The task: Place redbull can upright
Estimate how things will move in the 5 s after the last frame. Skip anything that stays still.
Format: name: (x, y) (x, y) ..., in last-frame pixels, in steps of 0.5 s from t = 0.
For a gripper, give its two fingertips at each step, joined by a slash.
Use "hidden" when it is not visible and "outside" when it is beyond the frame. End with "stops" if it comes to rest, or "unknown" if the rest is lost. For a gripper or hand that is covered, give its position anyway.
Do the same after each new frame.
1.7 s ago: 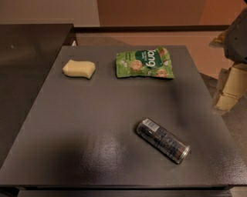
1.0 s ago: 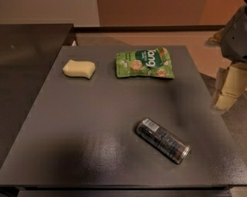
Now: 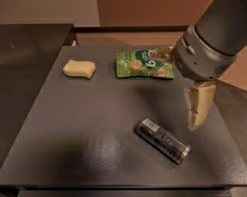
robot gripper with beige fingers: (149, 57)/(192, 129) (129, 63)/(184, 130) (117, 75)/(184, 127) (110, 86)/(187, 121) (109, 87)/(189, 118) (110, 91)/(192, 114) (118, 108)/(197, 110) (126, 127)/(199, 110) (135, 145)/(197, 115) (143, 158)/(196, 120) (148, 162)/(193, 124)

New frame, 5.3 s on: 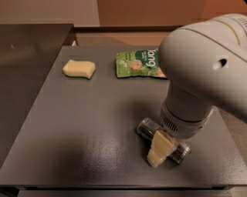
Red Bull can: (163, 140) (162, 141) (151, 137) (138, 128) (130, 118) (126, 110) (124, 104) (124, 100) (126, 96) (131, 87) (134, 81)
robot gripper with beige fingers: (152, 164)/(190, 127) (159, 160)/(174, 138) (147, 153)/(162, 136) (131, 143)/(148, 131) (118, 127)/(140, 127) (110, 113)/(135, 123) (106, 102)/(129, 119) (106, 95)/(127, 116) (108, 90)/(128, 113) (118, 78)/(130, 103) (124, 69)/(130, 93)

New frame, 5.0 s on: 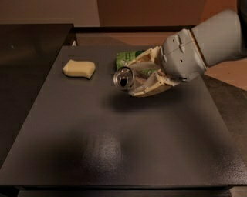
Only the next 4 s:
Red Bull can: (134, 81) (134, 79) (133, 82) (131, 87) (128, 92) (125, 99) (123, 104) (123, 106) (122, 107)
robot gripper with beige fingers: (124, 69)/(130, 93) (128, 65)/(126, 88) (132, 65)/(124, 88) (132, 71)/(122, 90) (132, 78)/(118, 95) (130, 86)/(115, 100) (129, 91)/(113, 105) (129, 94)/(112, 108) (129, 93)/(108, 109)

